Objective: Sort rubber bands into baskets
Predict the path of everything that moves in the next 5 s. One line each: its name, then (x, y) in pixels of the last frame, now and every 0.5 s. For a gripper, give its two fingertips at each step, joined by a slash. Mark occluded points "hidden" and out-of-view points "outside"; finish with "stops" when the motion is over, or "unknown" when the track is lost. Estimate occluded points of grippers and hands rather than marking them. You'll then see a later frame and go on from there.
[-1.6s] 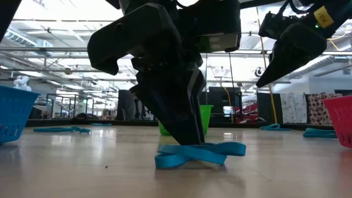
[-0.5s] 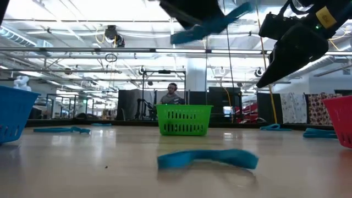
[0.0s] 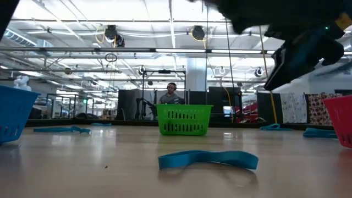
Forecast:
robot's left gripper: (342, 14)/(342, 14) outside outside outside outside outside outside (263, 81)/(267, 79) (199, 73)/(203, 72) (191, 119)/(197, 118) (188, 118)/(194, 118)
robot's right gripper: (267, 90)/(265, 89) (267, 81)/(267, 80) (267, 81)/(267, 79) (266, 80)/(266, 79) (267, 81)/(267, 80) (267, 81)/(267, 80) (267, 81)/(267, 80) (267, 81)/(267, 80) (269, 83)/(269, 81) (275, 92)/(275, 89) (273, 89)/(273, 86)

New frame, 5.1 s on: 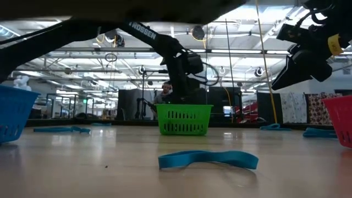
green plastic basket: (184, 120) (184, 120) (184, 120) (184, 120) (184, 120) (184, 120) (184, 120) (184, 120) (184, 116) (184, 112) (182, 117)
robot's left gripper: (185, 118)/(191, 118) (181, 127)/(187, 124) (188, 124)/(188, 124) (191, 109)/(191, 109) (177, 116)/(178, 116) (195, 119)/(203, 119) (193, 119)/(199, 121) (161, 98)/(166, 100) (155, 84)/(160, 83) (146, 95)/(150, 93) (147, 95)/(150, 94)
robot's right gripper: (273, 89)/(273, 86) (272, 88)/(271, 85) (267, 85)/(267, 82) (267, 84)/(267, 82) (269, 86)/(268, 84) (269, 87)/(268, 84) (264, 82)/(263, 80) (233, 79)/(236, 79) (204, 102)/(208, 104) (191, 121)/(196, 121) (195, 121)/(200, 120)

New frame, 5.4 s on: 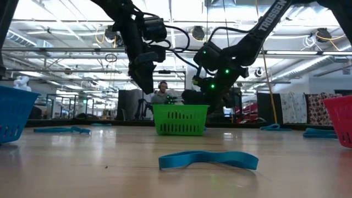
teal rubber band: (198, 129) (198, 129) (198, 129) (199, 129) (200, 129) (202, 128) (204, 109) (208, 87) (207, 78) stops
robot's left gripper: (148, 95)/(152, 93) (148, 95)/(152, 93) (149, 94)/(153, 92) (150, 94)/(153, 92) (150, 94)/(154, 92) (151, 94)/(154, 92) (155, 97)/(158, 92) (189, 82)/(189, 71) (194, 77)/(198, 67) (205, 76)/(211, 69) (202, 79)/(208, 72)
robot's right gripper: (194, 117)/(199, 117) (200, 119)/(206, 119) (198, 125)/(205, 125) (198, 124)/(205, 124) (204, 131)/(209, 131) (211, 133)/(212, 133) (209, 103)/(209, 103) (207, 72)/(207, 72) (206, 68)/(206, 68) (208, 70)/(208, 70) (208, 70)/(208, 70)

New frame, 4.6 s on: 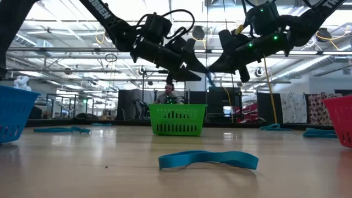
teal rubber band: (210, 79) (210, 78) (210, 78) (211, 80) (211, 80) (211, 80) (211, 80) (210, 80) (205, 83) (193, 92) (181, 101)
robot's left gripper: (202, 79)/(209, 72) (202, 79)/(208, 73) (206, 74)/(206, 73) (205, 75)/(205, 74) (203, 77)/(208, 71) (208, 73)/(214, 67) (208, 74)/(214, 70) (207, 76)/(211, 74) (207, 68)/(207, 68) (181, 79)/(181, 79) (167, 95)/(167, 95)
robot's right gripper: (208, 70)/(208, 70) (208, 69)/(208, 69) (208, 69)/(208, 69) (210, 75)/(210, 75) (210, 74)/(210, 74) (209, 72)/(209, 72) (209, 72)/(209, 72) (209, 71)/(209, 71) (213, 80)/(213, 80) (199, 83)/(199, 83) (188, 100)/(188, 100)

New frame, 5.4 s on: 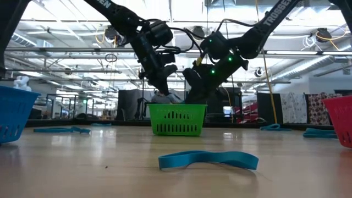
green plastic basket: (178, 120) (178, 120) (178, 120) (178, 120) (178, 120) (178, 120) (178, 120) (178, 120) (174, 120) (169, 120) (164, 119)
teal rubber band: (80, 130) (80, 130) (80, 130) (80, 130) (80, 130) (80, 130) (80, 130) (80, 130) (81, 130) (82, 130) (86, 124)
robot's left gripper: (168, 95)/(168, 95) (170, 94)/(170, 94) (220, 58)/(220, 58) (307, 36)/(307, 36) outside outside outside (170, 54)/(168, 51) (101, 97)/(96, 98) (81, 127)/(75, 128) (80, 131)/(77, 131)
robot's right gripper: (186, 102)/(188, 102) (200, 101)/(206, 102) (237, 70)/(240, 75) (259, 36)/(255, 47) (261, 32)/(256, 44) (260, 29)/(255, 42) (257, 35)/(253, 47) (255, 42)/(252, 54) (253, 51)/(250, 63) (253, 49)/(250, 61) (253, 48)/(249, 60)

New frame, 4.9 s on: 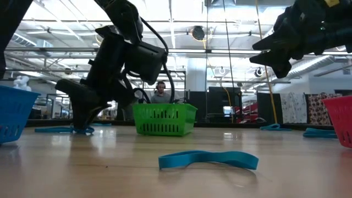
teal rubber band: (83, 130) (100, 100) (180, 40) (293, 22) hidden hidden hidden hidden hidden hidden hidden
robot's left gripper: (81, 131)/(76, 132) (103, 111)/(102, 111) (168, 52)/(168, 52) outside outside outside outside (255, 90)/(259, 80) (135, 114)/(126, 119) (146, 132)/(138, 137) (179, 131)/(175, 135)
robot's right gripper: (253, 48)/(249, 60) (252, 49)/(249, 60) (252, 46)/(249, 58) (252, 47)/(249, 58) (252, 47)/(249, 58) (252, 46)/(248, 57) (252, 46)/(249, 57) (253, 49)/(249, 60) (252, 48)/(249, 59) (252, 48)/(249, 59) (251, 62)/(249, 71)

